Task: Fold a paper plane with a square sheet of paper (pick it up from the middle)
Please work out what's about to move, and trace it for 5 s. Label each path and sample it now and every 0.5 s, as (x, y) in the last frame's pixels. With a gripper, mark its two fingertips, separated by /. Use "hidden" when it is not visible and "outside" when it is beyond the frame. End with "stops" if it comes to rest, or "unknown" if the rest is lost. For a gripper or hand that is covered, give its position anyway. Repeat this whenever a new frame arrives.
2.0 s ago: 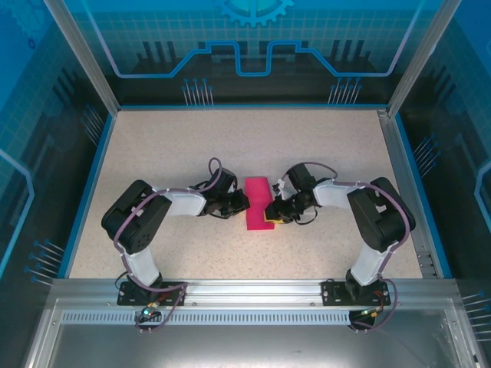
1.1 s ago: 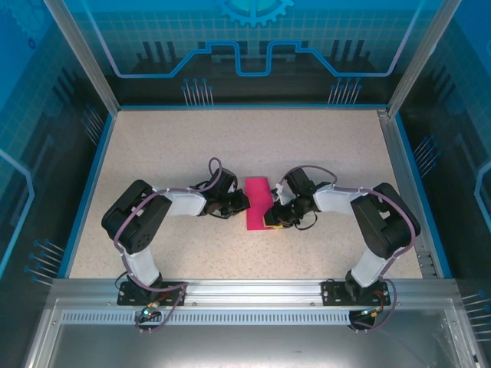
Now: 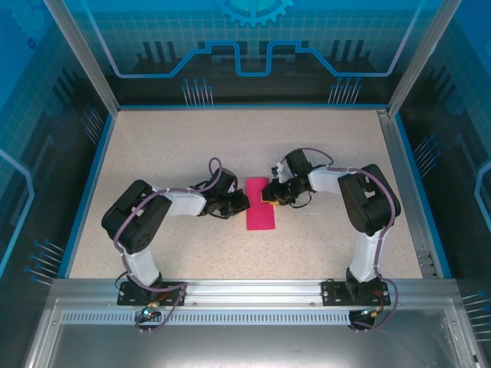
robot's right gripper: (262, 200)/(266, 201) (263, 190)/(268, 192) (264, 188)/(268, 190) (261, 187)/(266, 188) (259, 178)/(264, 180) (260, 179)/(264, 181) (260, 179)/(265, 181) (261, 178)/(267, 181) (262, 196)/(268, 198) (262, 196)/(268, 198) (262, 209)/(268, 211)

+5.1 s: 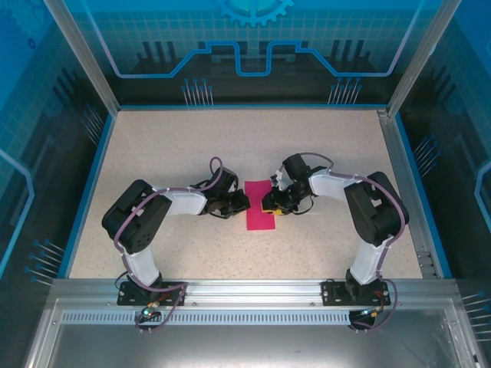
robot's right gripper: (262, 210)/(269, 212) (262, 221)/(268, 223) (264, 226)/(270, 227) (265, 229)/(271, 230) (259, 189)/(264, 191) (262, 190)/(267, 193) (261, 183)/(267, 185) (260, 180)/(266, 183) (264, 180)/(270, 182) (266, 202)/(275, 201) (261, 217)/(270, 214)

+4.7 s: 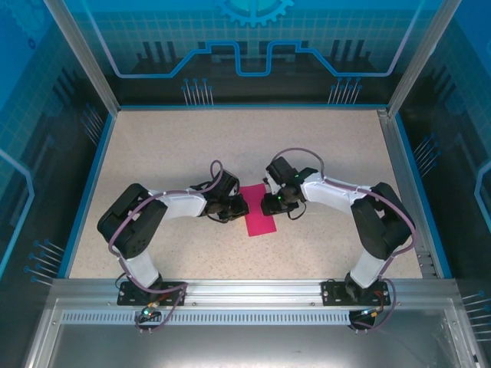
robot's right gripper: (266, 211)/(275, 210) (261, 218)/(270, 215) (261, 222)/(270, 219) (260, 221)/(269, 219) (260, 222)/(268, 219) (260, 224)/(269, 221) (259, 224)/(269, 221) (260, 222)/(270, 220) (267, 207)/(278, 204) (279, 197)/(299, 192) (253, 237)/(264, 222)

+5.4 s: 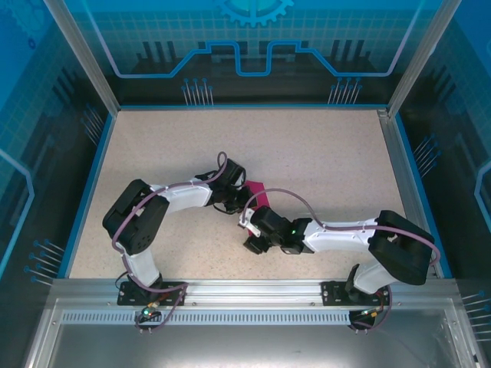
pink sheet of paper: (257, 209) (257, 208) (257, 208) (256, 208) (257, 203) (254, 185) (248, 199) (247, 205) (249, 207) stops
robot's left gripper: (252, 207)/(255, 206) (253, 206)/(256, 204) (245, 206)/(255, 202) (221, 200)/(235, 194) (225, 205)/(235, 200) (229, 210)/(239, 206) (219, 204)/(229, 200) (227, 214)/(230, 212) (238, 219)/(240, 218) stops
robot's right gripper: (248, 240)/(257, 226) (252, 228)/(255, 224) (255, 222)/(255, 222) (248, 215)/(248, 215) (262, 207)/(262, 207) (259, 182)/(259, 182) (250, 200)/(250, 200) (244, 211)/(244, 211) (247, 219)/(247, 219) (253, 218)/(253, 218) (257, 209)/(257, 209)

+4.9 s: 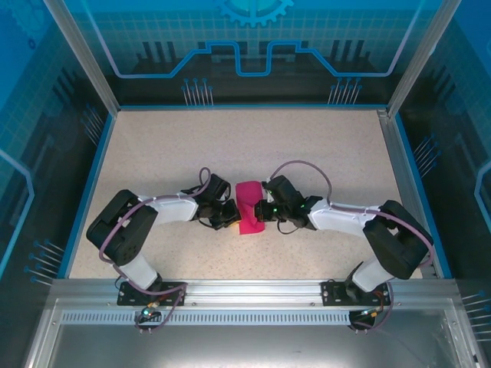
robot's left gripper: (238, 221)/(239, 220) (238, 221)/(240, 220) (238, 220)/(240, 219) (241, 214)/(243, 214) (240, 216)/(243, 214) (247, 208)/(251, 206) stops

